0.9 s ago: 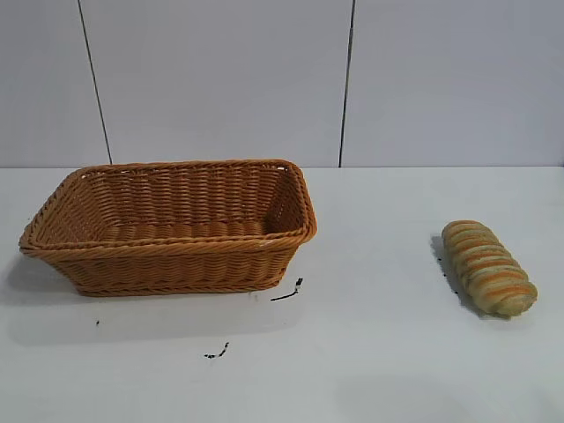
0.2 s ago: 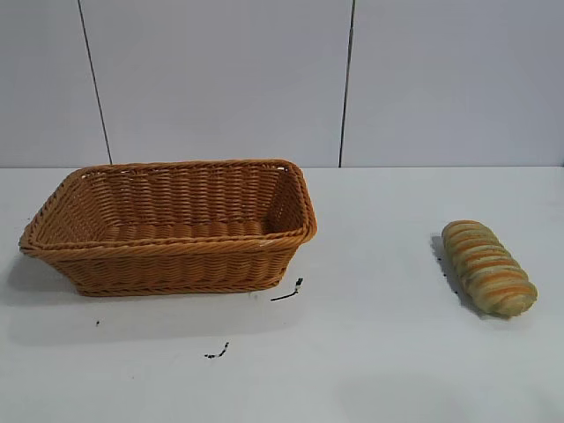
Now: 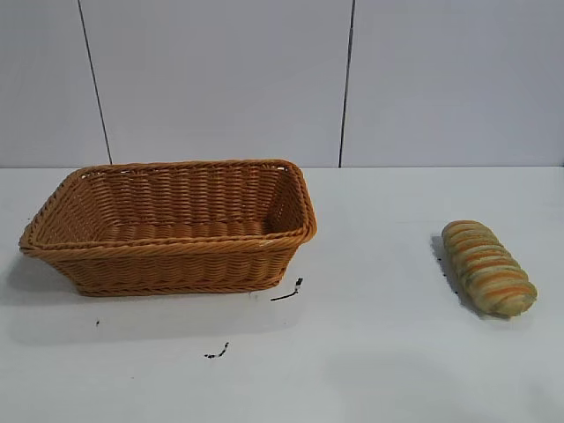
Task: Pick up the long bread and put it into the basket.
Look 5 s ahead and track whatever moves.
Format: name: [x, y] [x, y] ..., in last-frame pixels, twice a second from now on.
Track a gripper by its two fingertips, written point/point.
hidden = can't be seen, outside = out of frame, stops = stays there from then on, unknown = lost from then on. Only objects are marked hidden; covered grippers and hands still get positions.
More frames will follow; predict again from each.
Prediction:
long striped bread: [488, 268] [488, 268] [488, 268] [488, 268] [488, 268] [488, 268] [488, 268] [489, 268] [496, 229] [469, 131] [353, 80]
black robot gripper: outside outside [499, 185]/[562, 189] [465, 216]/[556, 219] [452, 222]/[540, 222] [449, 232]/[536, 230] [443, 261]/[528, 257] [450, 278]/[516, 273] [476, 237]/[511, 228] [450, 141]/[484, 132] [341, 94]/[367, 84]

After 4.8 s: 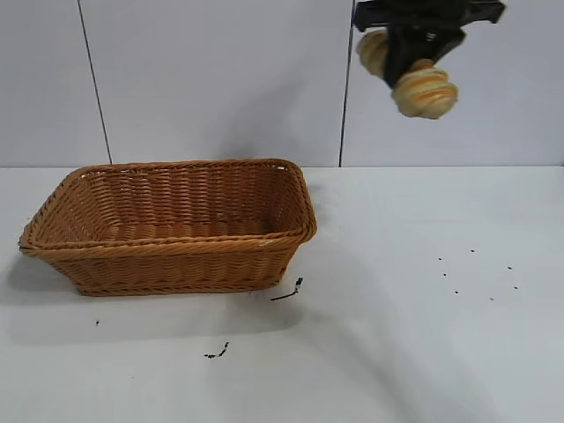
long striped bread: [407, 74] [271, 89] [168, 121] [166, 190] [163, 209] [159, 227] [156, 241] stops
black robot gripper: [390, 86]/[422, 77] [266, 106]/[285, 94] [171, 142]/[182, 128] [169, 191]/[186, 179] [156, 152]/[198, 146] [142, 113]/[209, 113] [158, 81]/[243, 85] [267, 72]/[350, 78] [375, 63]/[456, 70] [462, 56]/[541, 64] outside

